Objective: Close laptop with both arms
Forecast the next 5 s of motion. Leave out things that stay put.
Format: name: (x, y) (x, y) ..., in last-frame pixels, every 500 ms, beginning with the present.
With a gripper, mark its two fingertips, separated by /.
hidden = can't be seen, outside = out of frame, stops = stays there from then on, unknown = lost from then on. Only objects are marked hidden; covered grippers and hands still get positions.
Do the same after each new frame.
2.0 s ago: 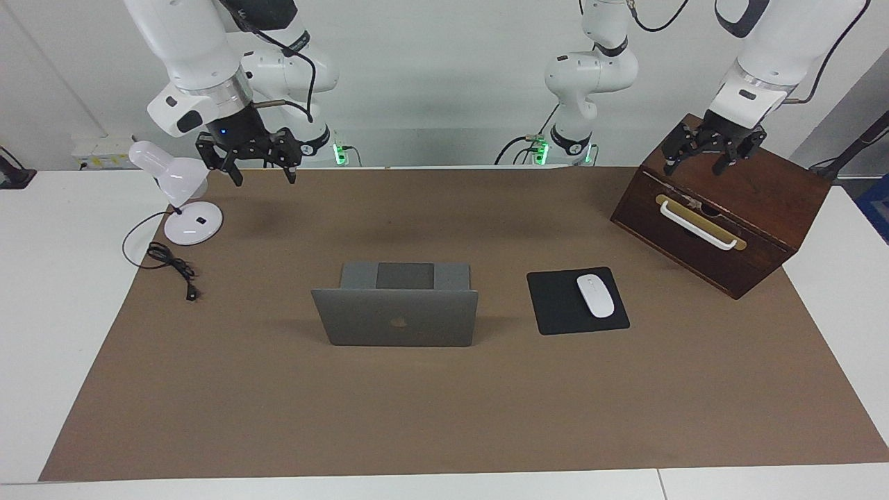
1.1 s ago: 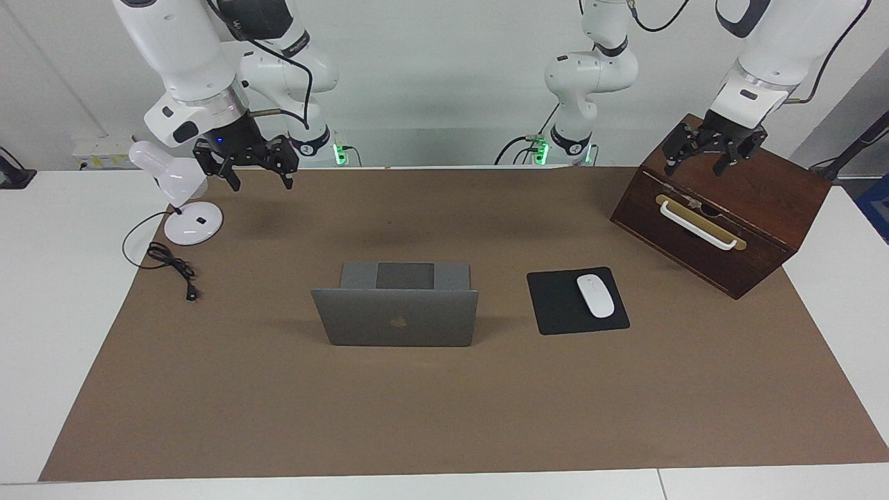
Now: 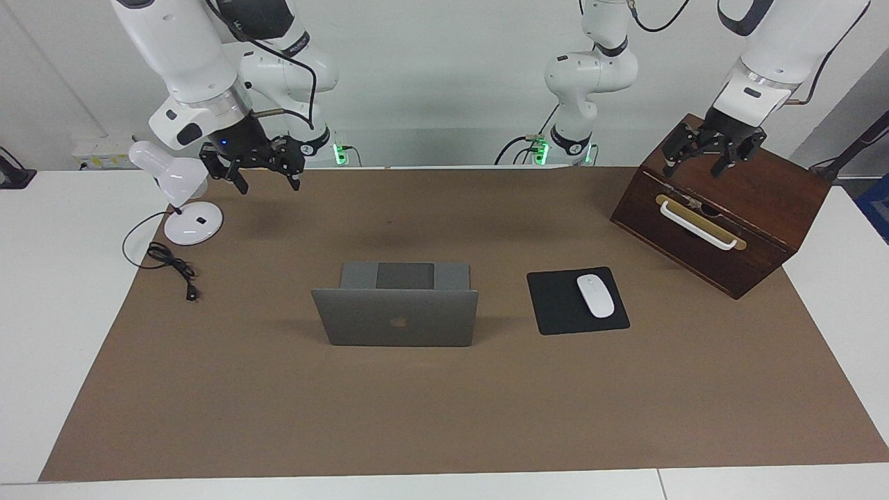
robot's left gripper: (670, 173)/(714, 172) (683, 179)/(697, 179) (688, 184)/(689, 184) (662, 202)/(662, 202) (587, 218)/(588, 218) (526, 224)/(526, 224) (495, 244)/(496, 244) (481, 257)/(481, 257) (473, 268)/(474, 268) (470, 273)/(470, 273) (466, 279)/(467, 279)
robot's right gripper: (247, 190)/(295, 187) (274, 204)/(318, 204) (297, 213)/(329, 220) (325, 235)/(342, 254) (343, 256)/(351, 267) (364, 296)/(364, 296) (375, 314)/(375, 314) (370, 307)/(370, 307) stops

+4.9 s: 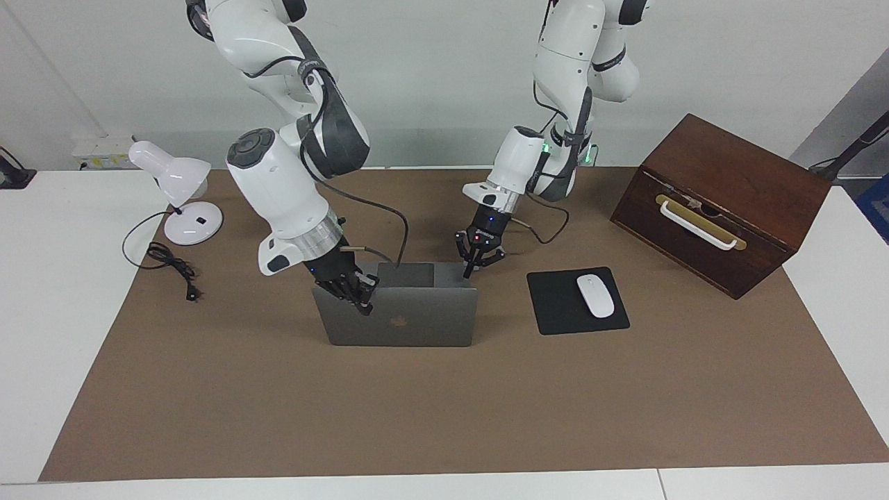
robot's right gripper: (366, 312)/(366, 312) (369, 310)/(369, 310) (373, 304)/(373, 304) (390, 290)/(390, 290) (395, 285)/(395, 285) stops

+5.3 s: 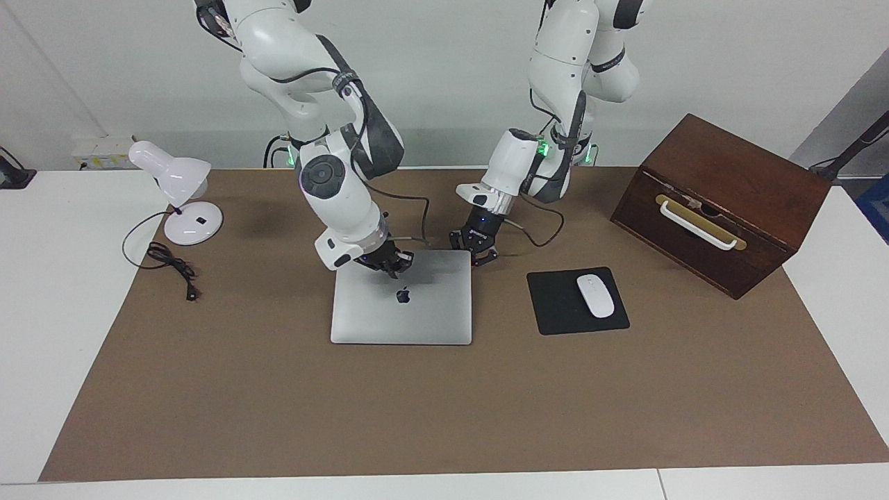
robot's left gripper: (460, 277)/(461, 278) (460, 277)/(461, 278) (460, 277)/(461, 278) (460, 277)/(461, 278) (461, 278)/(462, 278) (471, 271)/(471, 271) (481, 254)/(481, 254) (496, 236)/(497, 236) (550, 209)/(550, 209) (601, 189)/(604, 190) (623, 178)/(664, 187)
robot's right gripper: (395, 276)/(395, 276) (395, 265)/(396, 265) (391, 249)/(391, 249) (377, 224)/(378, 224) (344, 210)/(345, 210) (317, 209)/(334, 208) (285, 201)/(330, 198) (259, 199)/(304, 197) (232, 198)/(279, 199) stops

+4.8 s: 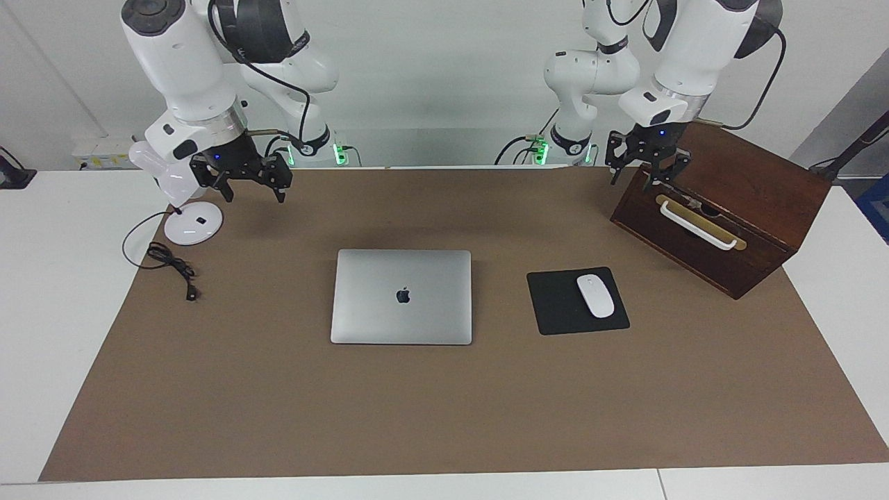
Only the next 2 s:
robot's left gripper: (615, 182)/(642, 189) (651, 175)/(699, 182) (660, 174)/(707, 178) (669, 186)/(716, 189) (670, 176)/(716, 179)

